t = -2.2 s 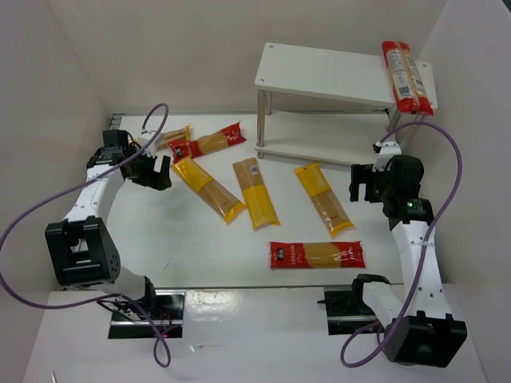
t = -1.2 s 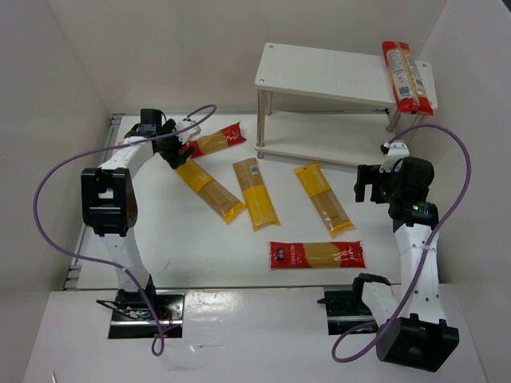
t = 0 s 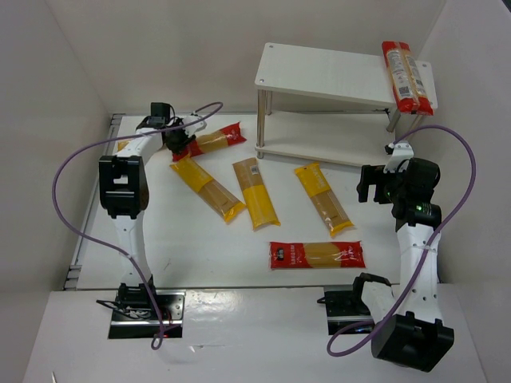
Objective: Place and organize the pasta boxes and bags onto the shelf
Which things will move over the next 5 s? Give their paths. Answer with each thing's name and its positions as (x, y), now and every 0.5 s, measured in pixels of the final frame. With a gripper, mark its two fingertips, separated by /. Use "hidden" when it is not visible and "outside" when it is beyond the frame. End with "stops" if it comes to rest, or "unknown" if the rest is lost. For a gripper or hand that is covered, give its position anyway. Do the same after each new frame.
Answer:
red spaghetti bag: (208, 143) (197, 161) (196, 184) (204, 208) (204, 208) (204, 208) (204, 208) (204, 208) (210, 209) (221, 209) (236, 209)
yellow spaghetti bag: (208, 189) (208, 208) (208, 219) stops
robot's left gripper: (179, 142)/(184, 149) (179, 170)/(179, 170) (176, 166)/(176, 166) (208, 224)/(208, 224) (186, 190)/(204, 211) (192, 198)/(211, 213) (184, 210)/(204, 223) (191, 222)/(208, 235) (197, 227)/(200, 230) (196, 219)/(199, 224) (223, 217)/(224, 222)

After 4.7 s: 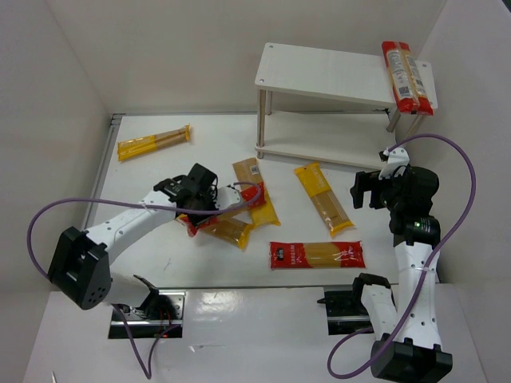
red spaghetti bag: (225, 208) (240, 210) (247, 207) (246, 207) (245, 207) (245, 207) (245, 207) (243, 205) (244, 204) stops
robot's left gripper: (203, 215)/(205, 221) (225, 215)/(226, 221) (217, 192)/(226, 213) (166, 173)/(190, 190) (130, 183)/(158, 189) (133, 183)/(160, 190) (135, 183)/(162, 190) stops
robot's right gripper: (351, 189)/(381, 184) (351, 189)/(381, 184) (344, 191)/(372, 183) (290, 202)/(304, 179) (264, 208)/(269, 185) (261, 214)/(261, 190) (261, 215)/(259, 191) (256, 206)/(256, 201) (255, 209)/(256, 201) (255, 206)/(257, 198) (258, 210)/(260, 203)

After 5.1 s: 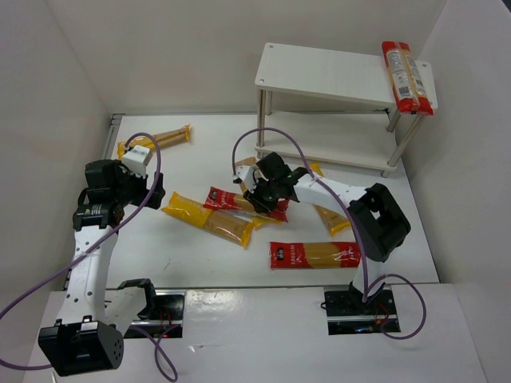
red spaghetti bag: (247, 204) (245, 205) (244, 206) (241, 201) (252, 162) (277, 122) (313, 94) (344, 56) (355, 57) (369, 58) (370, 61)
robot's right gripper: (257, 211)/(259, 204) (248, 221)/(257, 199) (241, 220)/(250, 198) (239, 209)/(242, 202) (251, 172)/(256, 165) (272, 112)/(280, 106) (305, 96)/(314, 92) (335, 58)/(345, 55) (347, 58)/(357, 56) (363, 59)/(373, 57) (365, 61)/(375, 60)

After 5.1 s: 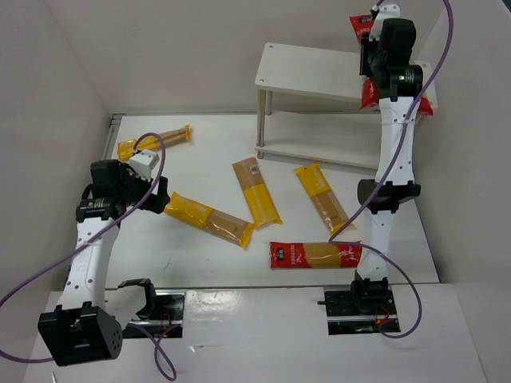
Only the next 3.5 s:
red spaghetti bag: (370, 61) (368, 73) stops
robot's left gripper: (144, 189)/(169, 198) (145, 189)/(169, 199) (145, 189)/(170, 199) (142, 188)/(168, 197) (131, 190)/(158, 195) (122, 188)/(151, 193) stops
robot's right gripper: (364, 62)/(375, 61) (356, 66)/(384, 63) (359, 57)/(394, 53) (342, 127)/(378, 121) (360, 182)/(393, 182) (361, 181)/(393, 182) (364, 181)/(397, 181) (365, 181)/(398, 182)

